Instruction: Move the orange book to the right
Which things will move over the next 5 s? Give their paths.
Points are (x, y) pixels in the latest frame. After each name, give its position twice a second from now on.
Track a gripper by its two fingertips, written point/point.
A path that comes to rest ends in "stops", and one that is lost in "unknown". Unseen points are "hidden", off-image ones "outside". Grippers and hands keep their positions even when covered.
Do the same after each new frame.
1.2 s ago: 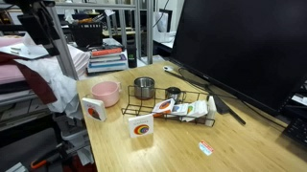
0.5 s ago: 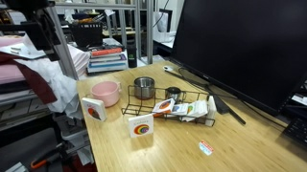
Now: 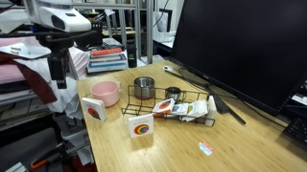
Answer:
small white and orange abc book: (94, 109) (94, 109) (94, 109) (94, 109) (94, 109) (94, 109) (94, 109) (95, 109) (94, 109) (88, 106) (94, 101)
gripper: (63, 88)/(66, 73) (66, 88)/(68, 73) (71, 90)/(77, 75) (85, 101)/(97, 88) (86, 104)/(100, 92) (85, 108)/(100, 96) (90, 114)/(104, 102) (95, 115)/(104, 107) (98, 111)/(100, 109) (88, 111)/(90, 110) (94, 95)/(97, 93)

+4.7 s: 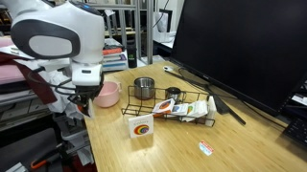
small white and orange abc book: (85, 106) (98, 99) (112, 93) (119, 103) (120, 106) (131, 124) (147, 138) (155, 147) (159, 152) (162, 154) (164, 156)
gripper: (87, 109)/(89, 107) (99, 89)/(102, 86) (111, 87)/(115, 85) (119, 105)/(124, 103) (119, 107)/(123, 104) (131, 121)/(136, 120) (148, 139)/(152, 140) (155, 144)/(159, 145) (158, 152)/(162, 153) (156, 152)/(166, 156) (151, 150)/(175, 160)

